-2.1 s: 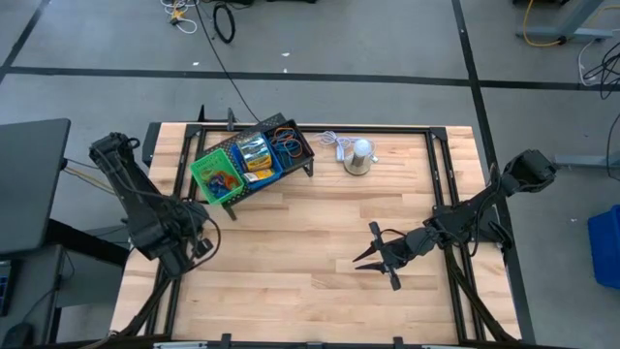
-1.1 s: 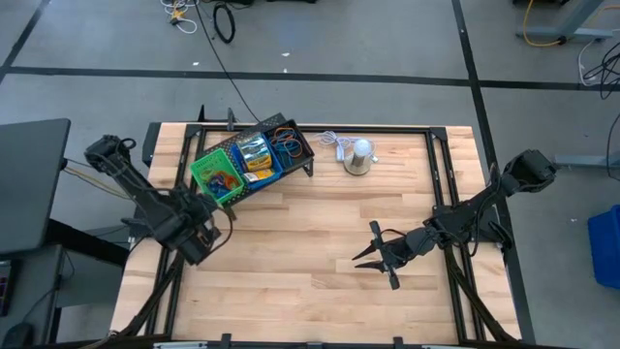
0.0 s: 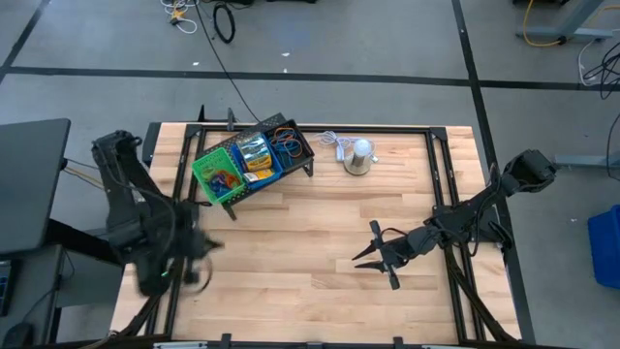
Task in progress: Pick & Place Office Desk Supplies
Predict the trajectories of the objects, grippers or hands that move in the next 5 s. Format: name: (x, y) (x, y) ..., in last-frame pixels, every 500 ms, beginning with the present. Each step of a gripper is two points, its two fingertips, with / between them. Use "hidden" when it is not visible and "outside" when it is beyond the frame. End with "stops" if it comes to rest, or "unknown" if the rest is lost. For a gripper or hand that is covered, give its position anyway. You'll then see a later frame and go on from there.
robot's left gripper: (224, 241)/(224, 241) (228, 305)/(228, 305) (209, 270)/(208, 270) (203, 272)/(203, 272) (220, 267)/(220, 267) (241, 248)/(241, 248) (251, 241)/(251, 241) (254, 240)/(254, 240) (256, 233)/(256, 233) (255, 234)/(255, 234) (252, 246)/(252, 247)
robot's right gripper: (354, 267)/(352, 260) (353, 267)/(351, 260) (352, 265)/(350, 257) (352, 264)/(350, 257) (352, 264)/(350, 257) (351, 262)/(349, 255) (345, 248)/(344, 241) (351, 229)/(349, 222) (371, 224)/(371, 222) stops

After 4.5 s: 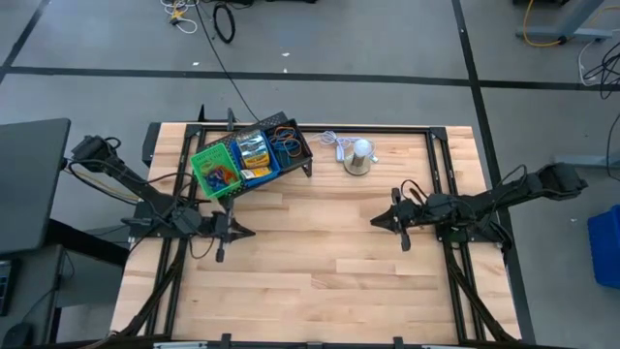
robot's left gripper: (255, 234)/(255, 234) (252, 246)/(252, 247) (257, 227)/(257, 228) (254, 239)/(254, 240) (234, 233)/(234, 234) (212, 274)/(211, 274) (203, 276)/(202, 276) (219, 268)/(219, 269) (234, 245)/(233, 246) (221, 244)/(220, 245) (232, 223)/(231, 224)

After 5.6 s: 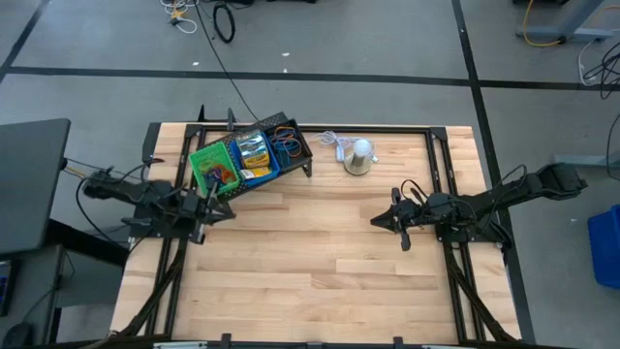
robot's left gripper: (237, 217)/(236, 218) (240, 206)/(240, 207) (236, 217)/(235, 218) (231, 237)/(231, 238) (238, 228)/(238, 229) stops

